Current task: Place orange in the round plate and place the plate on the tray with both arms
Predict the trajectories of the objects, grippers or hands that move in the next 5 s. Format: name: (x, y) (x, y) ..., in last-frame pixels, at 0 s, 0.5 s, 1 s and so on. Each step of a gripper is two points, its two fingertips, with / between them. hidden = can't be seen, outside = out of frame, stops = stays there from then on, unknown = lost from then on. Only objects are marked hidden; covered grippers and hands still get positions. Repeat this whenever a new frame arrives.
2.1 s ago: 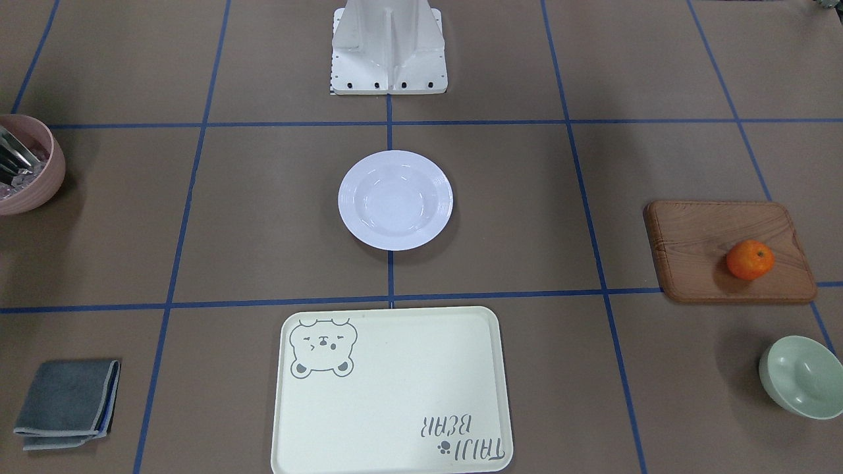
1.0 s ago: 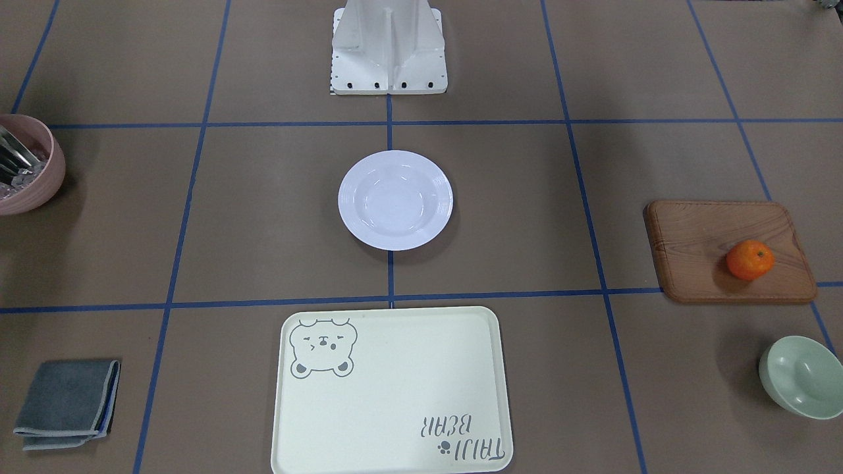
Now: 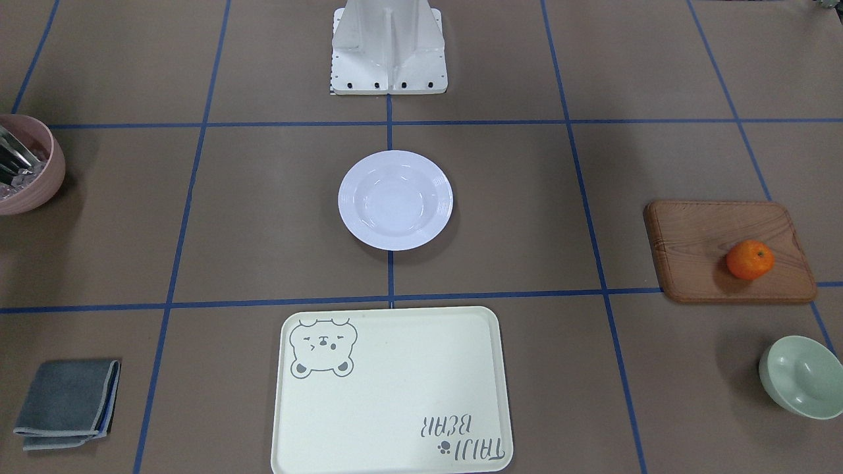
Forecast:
orange: (750, 259) (750, 259) (750, 259) (750, 259) (749, 259) (749, 259) (748, 259) (709, 259) (646, 259) (566, 243) (486, 226)
robot's left gripper: outside (817, 218)/(767, 217) (798, 244)/(750, 243) (789, 257)/(742, 256) (776, 258)/(729, 256) (772, 258)/(727, 257) (764, 260)/(728, 257) (767, 259)/(730, 257) (675, 253)/(636, 257) (512, 220)/(476, 227) (439, 199)/(404, 205)

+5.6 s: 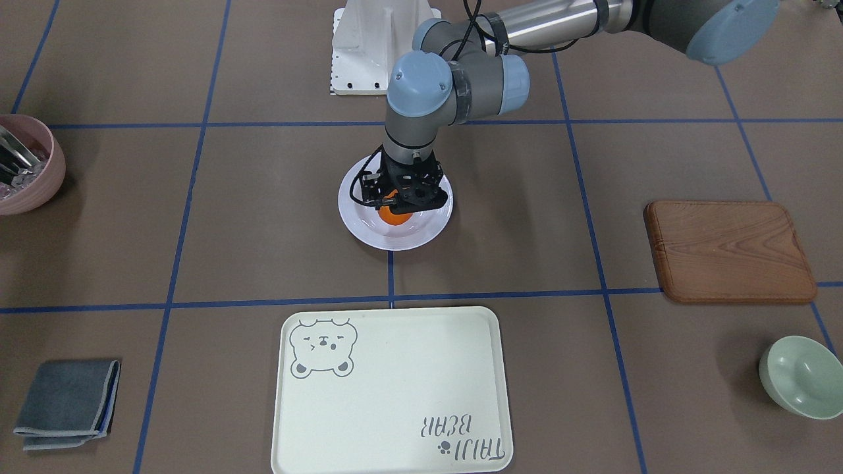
robot's left gripper: (415, 201)/(381, 205) (418, 194)/(376, 198) (440, 178)/(394, 182) (496, 192)/(447, 197) (553, 206)/(504, 212) (589, 215)/(540, 221) (594, 216)/(544, 223) (599, 219)/(548, 223) (642, 226)/(588, 229) (653, 227)/(599, 230) (654, 227)/(600, 230)
robot's right gripper: outside outside outside (13, 197)/outside (167, 203)/(126, 205) (275, 175)/(239, 179) (336, 170)/(299, 177) (350, 174)/(313, 181) (358, 177)/(321, 185) (361, 182)/(326, 192) (369, 182)/(334, 193)

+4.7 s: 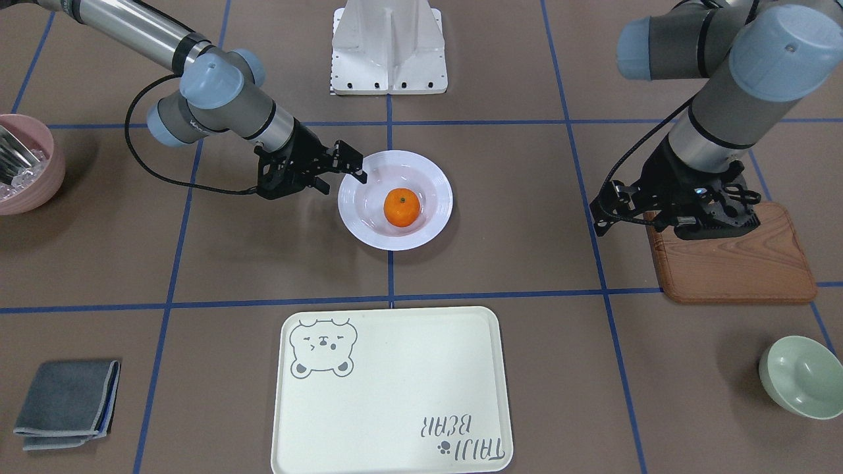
orange: (402, 207) (402, 207) (402, 207) (403, 207) (409, 207) (420, 208) (431, 209) (435, 209) (439, 208) (445, 206) (453, 203)
white round plate: (395, 200) (395, 200) (395, 200) (397, 200) (404, 200) (414, 201) (424, 201) (428, 201) (431, 200) (434, 199) (437, 198)
robot's right gripper: (364, 181)/(329, 192) (371, 184)/(336, 195) (374, 187)/(339, 197) (382, 186)/(347, 196) (387, 184)/(352, 195) (385, 190)/(364, 196) (382, 191)/(372, 194) (382, 190)/(377, 192) (386, 187)/(382, 188) (395, 178)/(392, 179) (399, 175)/(397, 176)

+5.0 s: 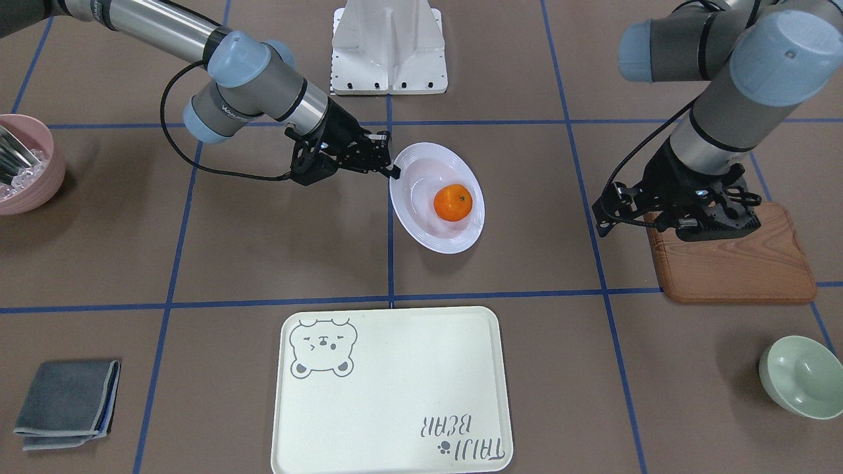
orange: (453, 203) (455, 201) (453, 207) (445, 234) (433, 294) (426, 352) (420, 402) (416, 402) (412, 402) (409, 400) (406, 397)
white round plate: (437, 198) (439, 196) (436, 201) (425, 227) (413, 283) (408, 339) (403, 387) (399, 388) (396, 388) stops
robot's right gripper: (399, 175)/(397, 176) (401, 172)/(399, 173) (394, 169)/(392, 170) (381, 193)/(380, 194) (365, 239)/(364, 239) (358, 300)/(357, 300) (370, 335)/(369, 334) (365, 344)/(365, 343) (367, 340)/(366, 340) (367, 338)/(365, 337) (363, 336)/(347, 326)

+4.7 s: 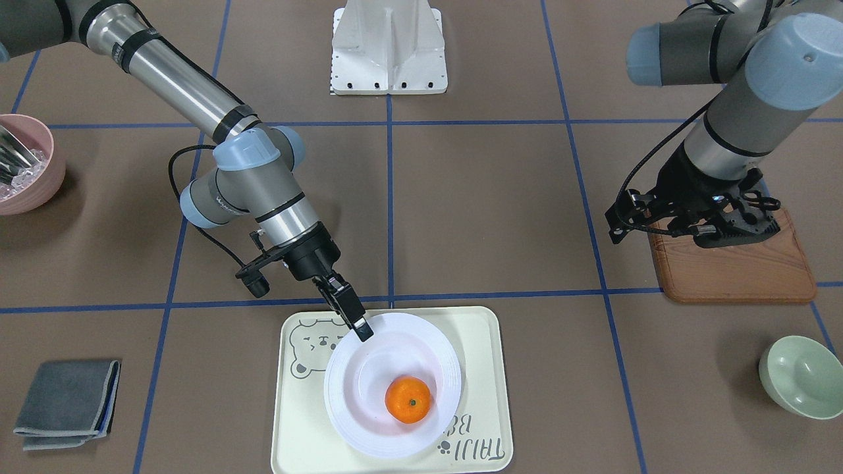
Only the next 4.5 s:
robot's left gripper: (670, 232)/(616, 237) (670, 233)/(615, 238) (674, 233)/(619, 238) (719, 236)/(662, 240) outside/(790, 240) outside outside outside outside outside
robot's right gripper: (367, 338)/(361, 334) (358, 332)/(337, 322) (335, 334)/(304, 323) (234, 343)/(192, 335) (52, 340)/outside outside outside outside outside outside

